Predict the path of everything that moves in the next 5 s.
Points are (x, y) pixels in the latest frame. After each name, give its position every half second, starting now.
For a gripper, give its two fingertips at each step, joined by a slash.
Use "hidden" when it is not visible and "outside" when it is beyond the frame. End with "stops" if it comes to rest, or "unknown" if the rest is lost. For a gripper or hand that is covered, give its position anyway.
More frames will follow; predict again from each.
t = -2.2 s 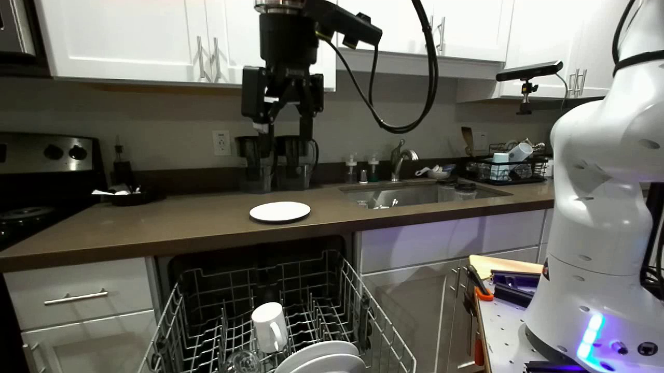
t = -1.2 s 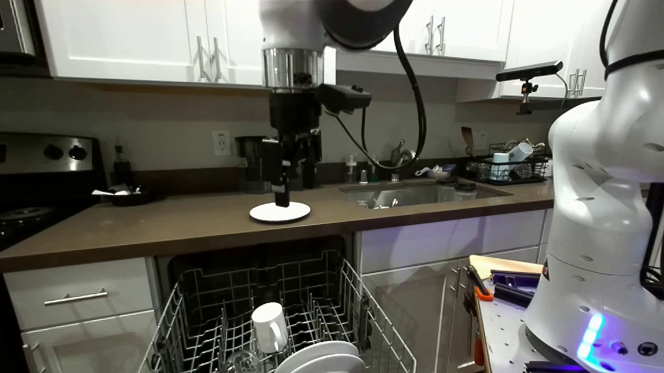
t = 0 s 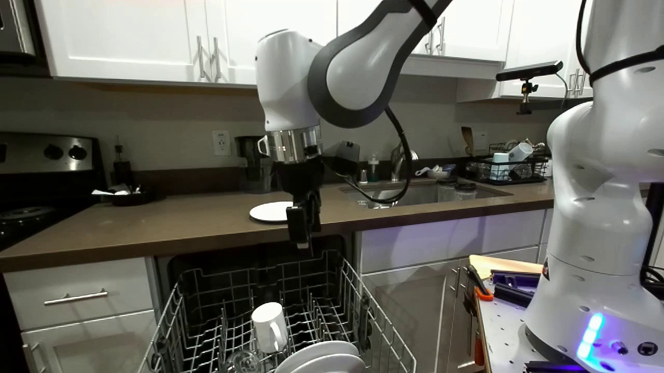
gripper: (316, 232)/(307, 257) (306, 251)/(300, 277) (301, 281)/(296, 309) (308, 318)/(308, 349) (310, 327)/(313, 358) (315, 328)/(319, 359) (316, 321)/(322, 348) (312, 325)/(318, 352) (310, 345)/(314, 363) (311, 356)/(313, 361) (318, 345)/(319, 348)

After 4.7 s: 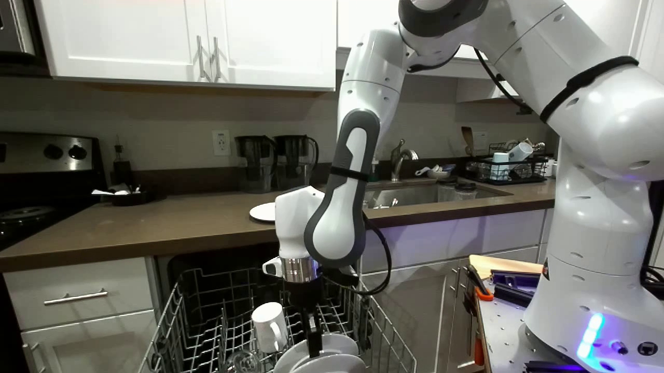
white plate: (316, 366) (318, 359) (319, 346) (314, 338) (310, 318) (304, 299) (298, 285) (292, 271) (294, 271) (288, 249) (280, 227)
gripper: (313, 354)/(314, 358) (320, 340)/(320, 342) (320, 327)/(321, 328) (315, 319)/(316, 321) (315, 303)/(315, 304) (306, 280)/(307, 281) (300, 267)/(301, 269) (295, 261)/(296, 263) (297, 263)/(298, 265) (291, 243)/(292, 245) (283, 223)/(284, 225)

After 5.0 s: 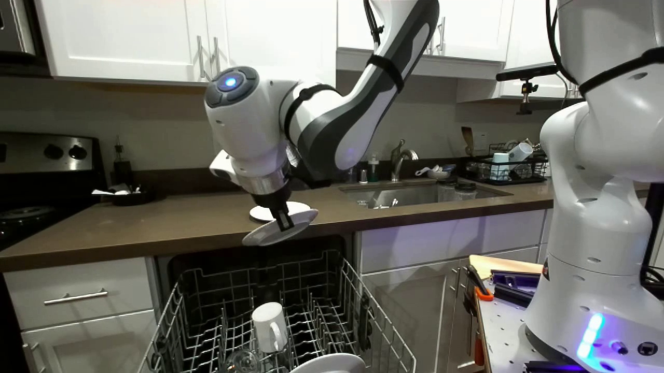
white plate: (280, 227) (269, 207) (261, 195) (258, 195) (255, 194) (253, 190) (253, 190) (259, 195) (269, 202) (274, 202) (279, 201)
gripper: (283, 223)/(284, 225) (273, 204)/(274, 206) (263, 190)/(264, 193) (260, 193)/(261, 195) (261, 199)/(262, 201) (262, 198)/(263, 200) (254, 189)/(255, 191) (263, 196)/(264, 198) (273, 202)/(274, 204) (285, 205)/(285, 207) (284, 203)/(284, 205)

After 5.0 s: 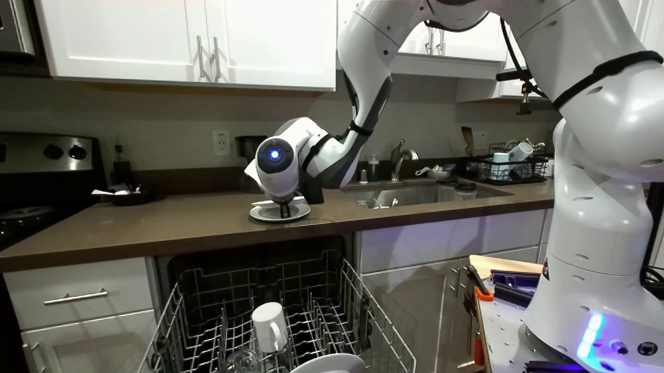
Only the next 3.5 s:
gripper: (284, 203)/(284, 205) (282, 204)/(282, 206) (278, 199)/(279, 209) (276, 201)/(276, 216) (274, 201)/(274, 217) (266, 199)/(267, 220) (267, 207)/(272, 226) (272, 202)/(283, 228)

